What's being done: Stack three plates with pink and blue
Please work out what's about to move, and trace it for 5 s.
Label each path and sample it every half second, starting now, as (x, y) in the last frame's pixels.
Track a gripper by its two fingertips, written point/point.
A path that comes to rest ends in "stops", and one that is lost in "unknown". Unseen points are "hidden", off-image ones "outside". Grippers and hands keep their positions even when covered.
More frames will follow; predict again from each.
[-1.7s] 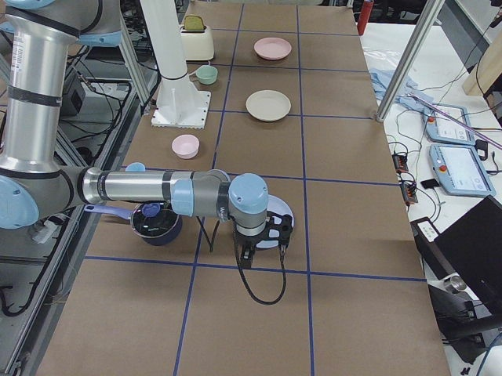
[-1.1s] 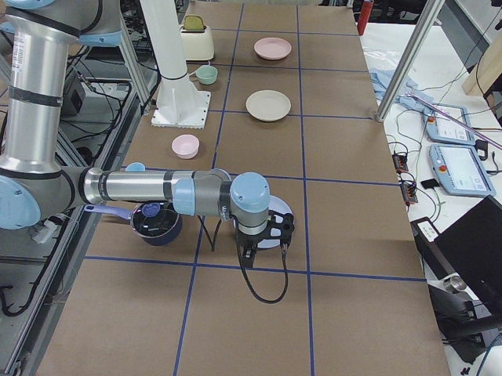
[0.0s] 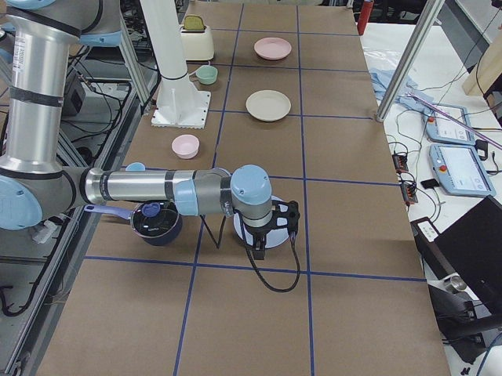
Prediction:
pink plate: (272, 49) (272, 49) (272, 49) (270, 46) (269, 44) (269, 43) (279, 44) (285, 50) (286, 60) (286, 70) (281, 80)
blue plate: (264, 222) (264, 222) (264, 222) (264, 222) (264, 222) (264, 222) (264, 222) (264, 222) (264, 222) (264, 219) (266, 205)
robot's left gripper: outside/(279, 3) (280, 16)/(280, 20) (274, 34)/(274, 39) (272, 39)/(272, 43) (271, 40)/(271, 40) (270, 31)/(270, 32) (280, 32)/(280, 32) (281, 44)/(281, 44) (282, 50)/(282, 50) (281, 60)/(282, 60) (276, 71)/(276, 71)
robot's right gripper: (264, 225)/(262, 253) (263, 226)/(262, 254) (264, 225)/(263, 253) (265, 224)/(265, 252) (265, 222)/(265, 250) (269, 214)/(270, 240) (274, 219)/(275, 243) (268, 234)/(270, 257) (264, 238)/(266, 257) (264, 247)/(264, 249) (268, 228)/(268, 229)

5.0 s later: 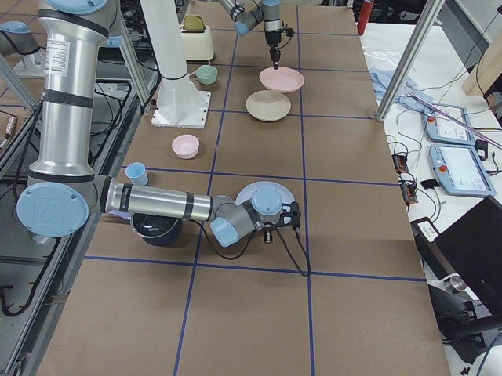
pink plate: (282, 79) (276, 90) (270, 101) stops
blue plate: (265, 207) (273, 188) (282, 170) (292, 144) (297, 122) (288, 114) (279, 107) (272, 100) (270, 101) stops
robot's left gripper: (277, 70)/(277, 70) (269, 83)/(269, 83) (267, 86)/(268, 87) (268, 68)/(270, 72) (275, 53)/(276, 59) (288, 30)/(286, 37) (291, 22)/(289, 30) (291, 22)/(289, 30) (291, 22)/(289, 30) (291, 22)/(289, 30) (297, 13)/(294, 22)
robot's right gripper: (267, 230)/(267, 231) (275, 209)/(275, 210) (281, 200)/(281, 201) (296, 172)/(296, 173) (297, 141)/(297, 142) (288, 124)/(288, 125) (276, 116)/(276, 117) (269, 115)/(269, 115) (268, 112)/(268, 112) (270, 110)/(269, 116) (286, 114)/(285, 128)

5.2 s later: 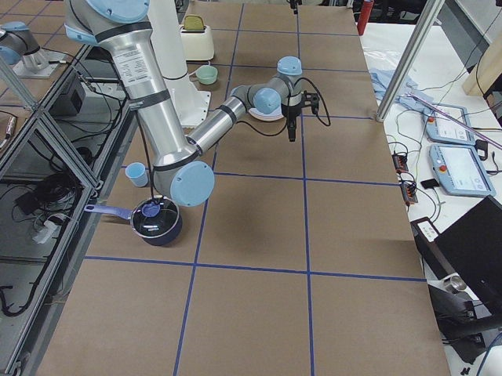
robot's left gripper: (301, 4)/(297, 13) outside outside outside outside stops
robot's right gripper: (292, 127)/(293, 143) (290, 176)/(296, 195) (280, 198)/(284, 220) (276, 216)/(276, 240) (274, 231)/(269, 257) (268, 240)/(264, 268) (265, 235)/(261, 263) stops

